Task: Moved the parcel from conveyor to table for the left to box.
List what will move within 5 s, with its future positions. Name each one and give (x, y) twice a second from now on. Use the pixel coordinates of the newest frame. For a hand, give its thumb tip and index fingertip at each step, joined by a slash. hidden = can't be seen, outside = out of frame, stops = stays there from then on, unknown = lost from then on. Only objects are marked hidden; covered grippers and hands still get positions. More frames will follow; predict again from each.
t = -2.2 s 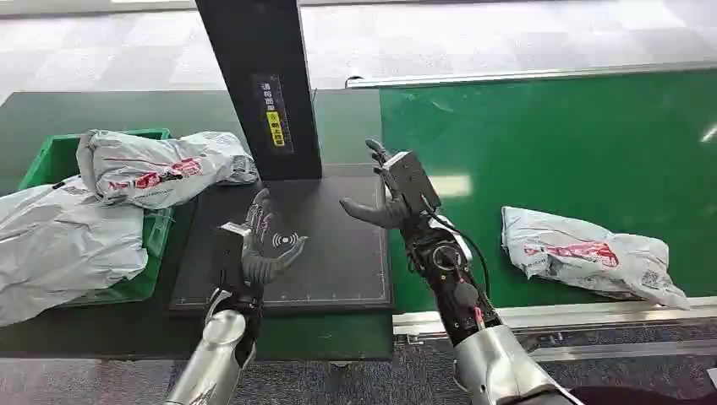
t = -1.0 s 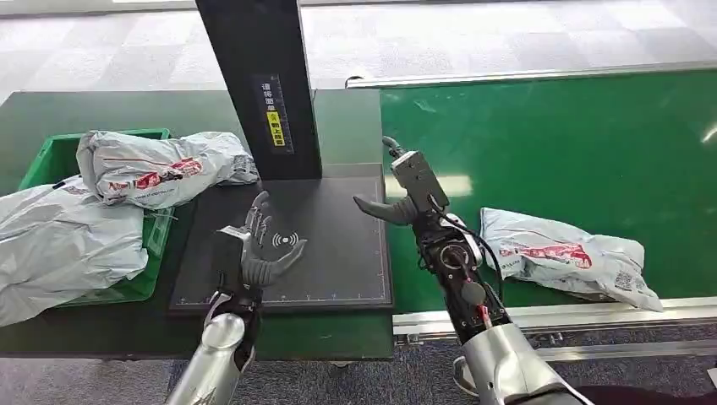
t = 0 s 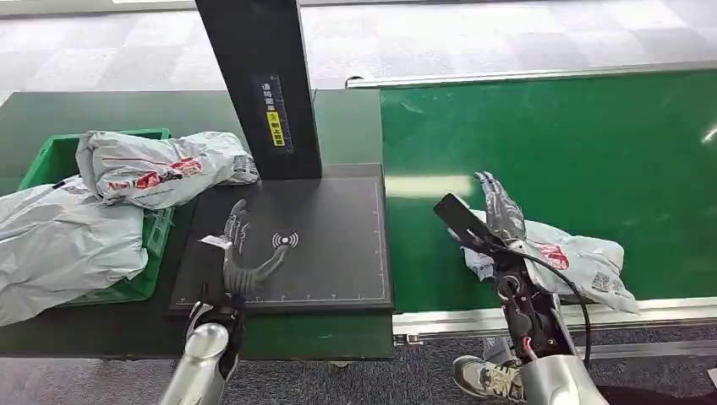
white plastic parcel with red logo: (544, 258) (536, 258) (547, 261) (540, 260) (501, 252) (469, 219) (438, 186) (360, 164) (336, 218) (322, 220) (326, 229)
left robot hand: (287, 246)/(244, 200) (277, 247)/(235, 204) (277, 255)/(235, 211) (279, 256)/(237, 213) (277, 256)/(236, 210) (277, 254)/(235, 208) (277, 251)/(234, 205) (251, 228)/(193, 192) (239, 221)/(174, 192) stops
right robot hand: (450, 229)/(477, 173) (487, 237)/(506, 213) (510, 248)/(530, 229) (507, 248)/(524, 232) (476, 230)/(487, 213) (456, 206)/(476, 187) (436, 182)/(465, 161) (372, 180)/(385, 138) (331, 220)/(323, 192) (328, 220)/(311, 159) (327, 203)/(336, 130)

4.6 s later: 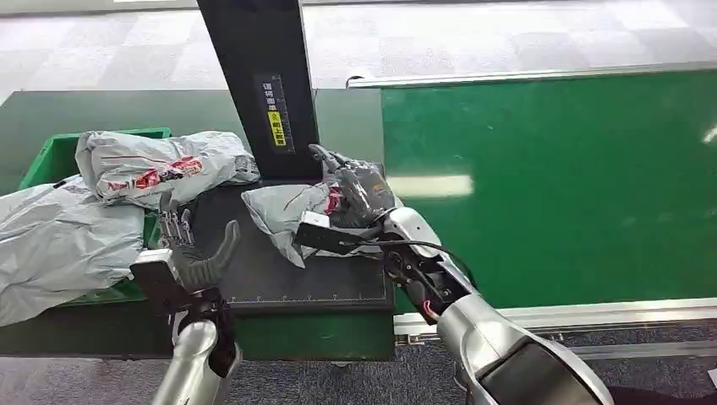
white plastic parcel with red logo: (319, 217) (328, 231) (333, 237) (335, 237) (338, 234) (339, 233) (337, 234) (339, 239) stops
left robot hand: (234, 220)/(167, 192) (240, 221)/(173, 191) (247, 222)/(181, 187) (272, 231)/(213, 185) (351, 273)/(322, 195) (377, 277)/(351, 210) (374, 264)/(354, 225) (357, 254)/(345, 233) (346, 256)/(334, 234) (355, 265)/(330, 213) (350, 258)/(328, 207)
right robot hand: (329, 217)/(310, 147) (327, 199)/(342, 126) (325, 193)/(350, 119) (334, 184)/(357, 115) (381, 141)/(416, 92) (393, 145)/(429, 102) (394, 153)/(432, 108) (396, 154)/(435, 110) (396, 153)/(435, 108) (394, 149)/(431, 103) (387, 149)/(424, 102)

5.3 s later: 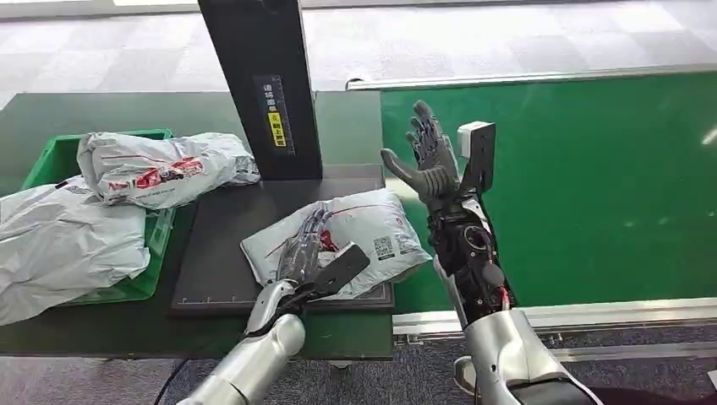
white plastic parcel with red logo: (337, 244) (339, 241) (328, 236) (275, 217) (228, 207) (183, 199) (101, 148) (31, 103) (53, 145) (70, 179) (74, 182)
left robot hand: (344, 251)/(327, 206) (339, 239)/(333, 227) (323, 243)/(315, 224) (261, 233)/(246, 206) (217, 226)/(200, 197) (178, 219)/(160, 190) (81, 152)/(57, 125) (0, 136)/(0, 117) (48, 160)/(29, 124) (93, 171)/(52, 118) (117, 140)/(45, 75)
right robot hand: (383, 150)/(419, 102) (382, 154)/(420, 106) (383, 161)/(421, 110) (392, 163)/(429, 110) (397, 167)/(433, 113) (401, 172)/(437, 117) (417, 182)/(451, 129) (425, 188)/(460, 134) (417, 189)/(450, 133) (410, 189)/(442, 131) (406, 184)/(439, 126)

